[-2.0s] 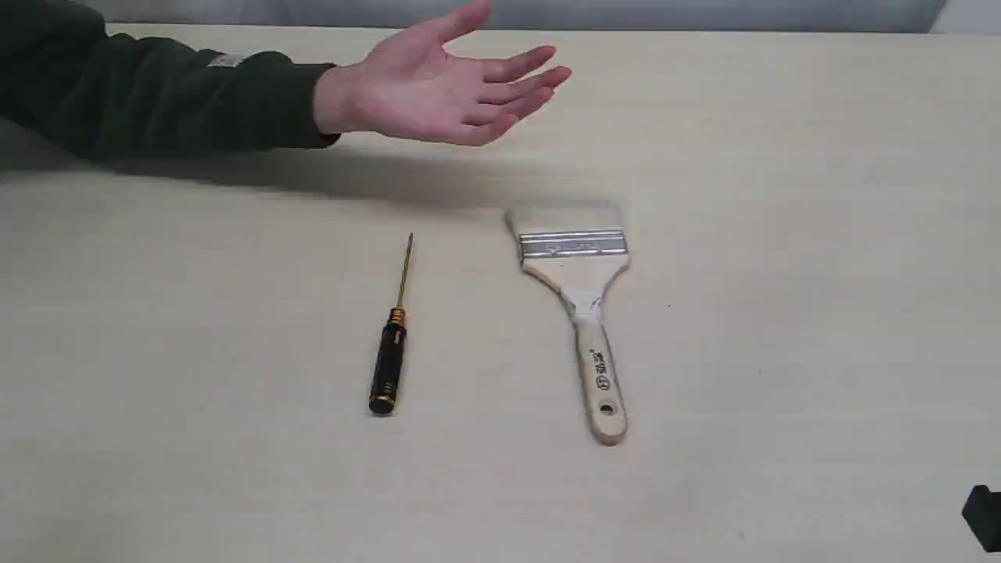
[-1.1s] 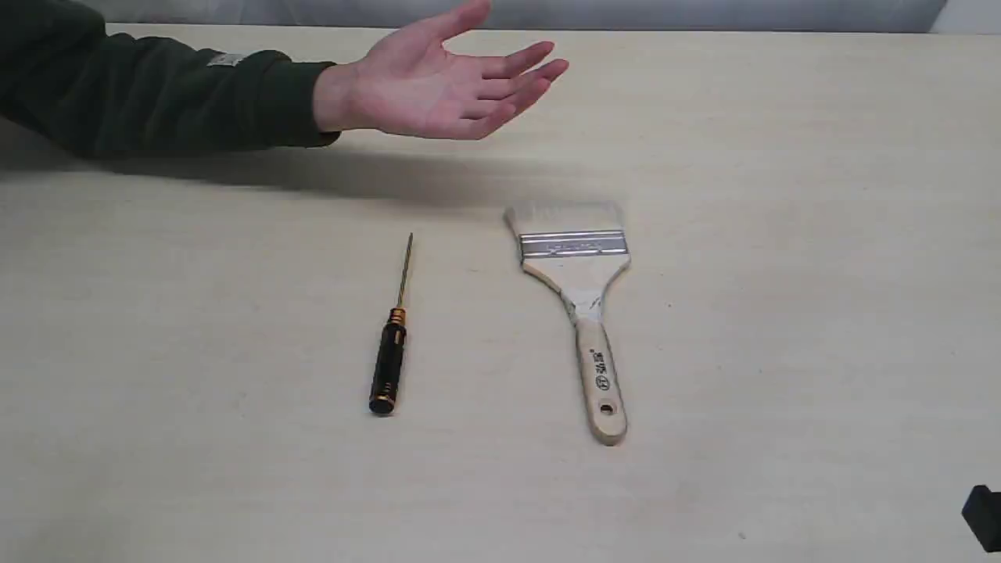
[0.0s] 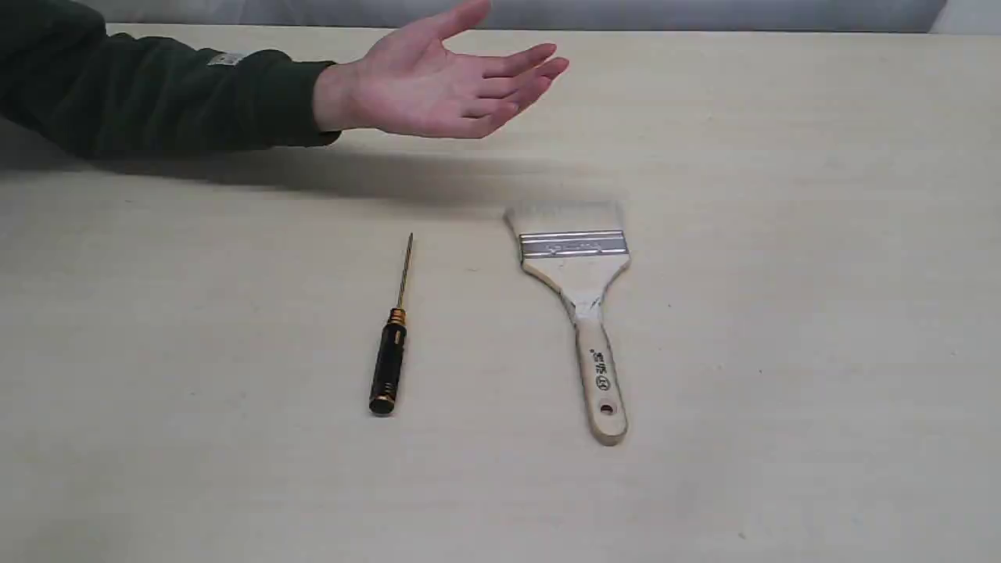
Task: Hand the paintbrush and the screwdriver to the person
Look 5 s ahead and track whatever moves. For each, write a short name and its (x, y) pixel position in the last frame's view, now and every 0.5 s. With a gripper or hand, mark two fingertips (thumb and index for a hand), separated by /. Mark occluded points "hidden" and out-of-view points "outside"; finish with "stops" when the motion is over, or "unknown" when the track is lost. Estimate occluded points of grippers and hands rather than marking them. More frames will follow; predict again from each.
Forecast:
robot's right gripper: outside outside outside outside outside (595, 131)/(612, 127) (558, 250)/(619, 238) (558, 305)/(618, 295) (559, 335)/(618, 325) (573, 328)/(624, 317) (590, 331)/(620, 318)

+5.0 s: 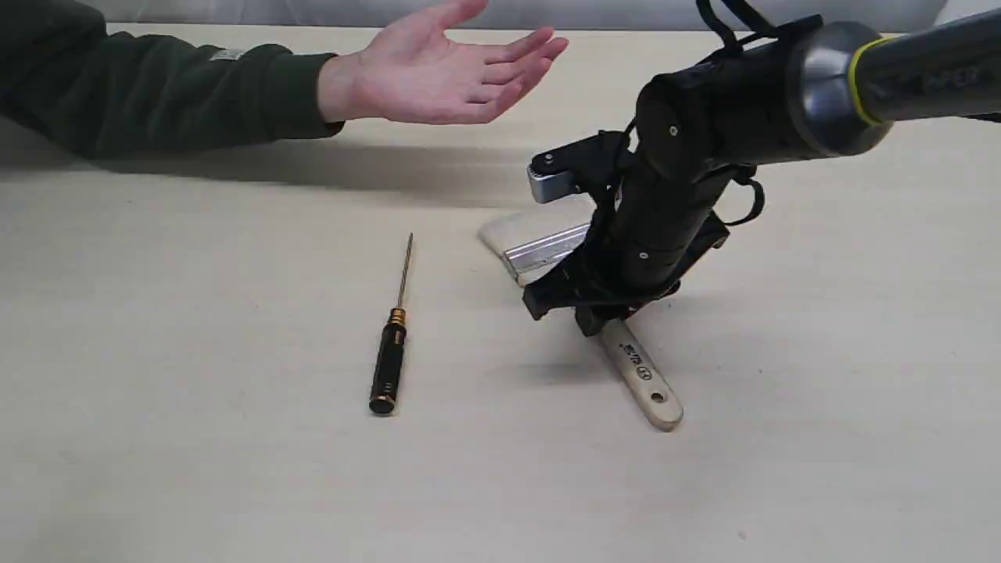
wide paintbrush with wooden handle: (574, 292) (577, 290) (586, 214) (597, 119) (608, 25) (513, 9) (463, 34) (458, 32) (452, 42) (408, 43) (284, 65)
person's hand: (483, 2)/(551, 33) (486, 2)/(551, 35) (487, 2)/(551, 40) (488, 3)/(552, 46) (490, 3)/(552, 52) (458, 2)/(540, 66) (446, 16)/(563, 56) (437, 14)/(553, 43) (422, 16)/(516, 31) (377, 13)/(414, 15) (321, 0)/(357, 0)
robot's right gripper: (590, 331)/(620, 318) (591, 324)/(621, 311) (613, 282)/(646, 269) (643, 213)/(681, 200) (570, 37)/(610, 29) (490, 22)/(525, 15) (454, 74)/(487, 66) (438, 35)/(502, 20) (464, 52)/(533, 33) (436, 203)/(492, 180) (398, 306)/(463, 275)

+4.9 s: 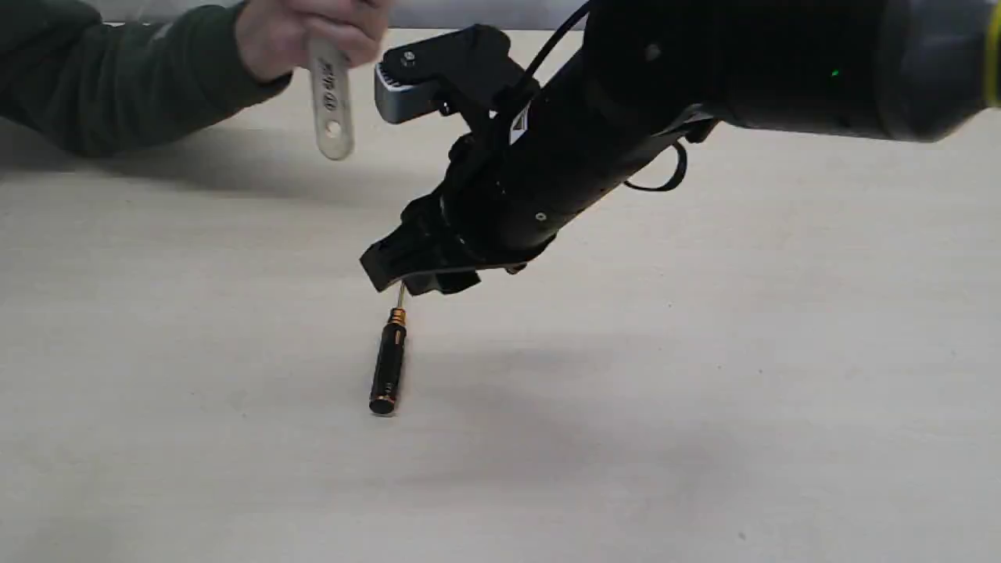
wide paintbrush with wooden handle: (324, 28) (124, 213) (5, 324) stops
black and gold screwdriver: (394, 336) (394, 336) (394, 336) (395, 336) (395, 336) (402, 332) (411, 323) (411, 271) (402, 161) (427, 65) (446, 48)
person's hand: (321, 0)/(357, 0) outside outside outside (490, 38)/(544, 88) (486, 40)/(546, 91) (486, 43)/(549, 95) (485, 46)/(551, 95) (476, 51)/(552, 95) (450, 46)/(552, 95) (440, 46)/(552, 94)
robot's right gripper: (400, 283)/(457, 256) (373, 320)/(442, 294) (374, 352)/(442, 330) (363, 360)/(432, 338) (363, 363)/(429, 341) (403, 372)/(460, 345) (433, 371)/(457, 356) (428, 323)/(451, 307) (426, 235)/(453, 218) (444, 90)/(472, 78) (453, 94)/(478, 82)

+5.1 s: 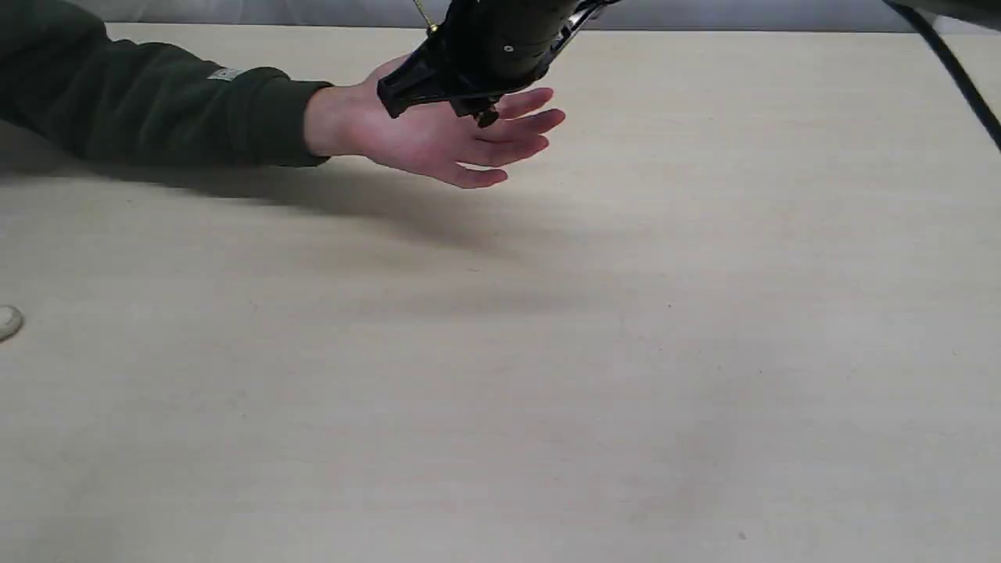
wide paintbrush with wooden handle: (5, 324) (5, 324) (5, 324) (5, 324) (5, 324) (5, 324) (5, 324) (5, 324) (5, 324) (0, 296) (0, 296)
black and gold screwdriver: (447, 55) (468, 70) (462, 84) (462, 99) (425, 65) hidden hidden hidden hidden hidden hidden
person's hand: (441, 47)/(552, 94) (454, 47)/(553, 93) (460, 48)/(551, 94) (490, 57)/(507, 89) (481, 24)/(427, 50) outside outside outside outside outside outside
robot's right gripper: (453, 101)/(478, 89) (483, 98)/(518, 85) (466, 104)/(518, 88) (479, 35)/(537, 18) (591, 77)/(657, 56) (773, 178)/(803, 171) (968, 255)/(974, 251) (982, 281)/(986, 278) (910, 330)/(916, 326) (903, 338)/(910, 333) (903, 339)/(909, 334)

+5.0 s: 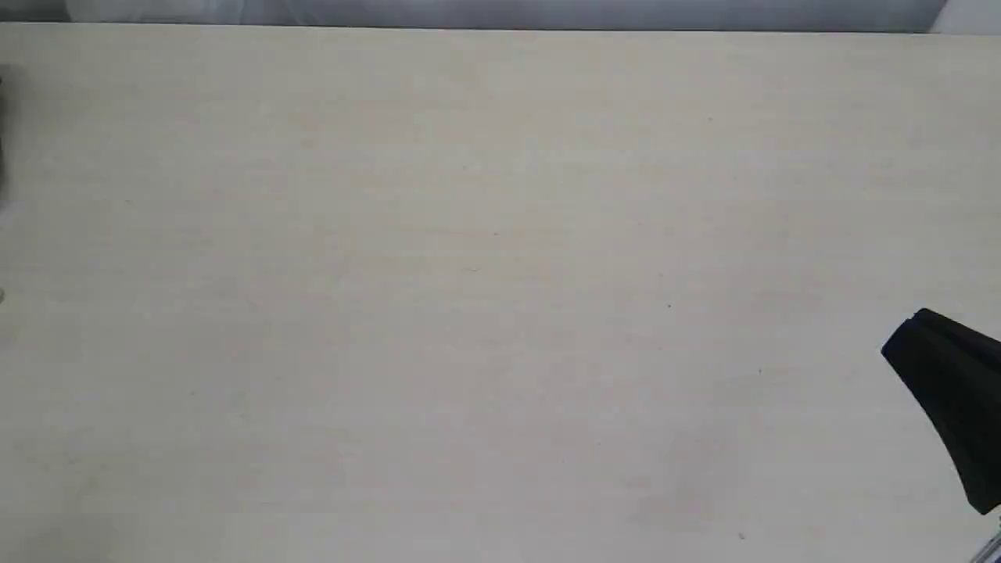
robot's right gripper: (903, 339)/(909, 334) (917, 336)/(924, 331) outside outside outside outside outside stops

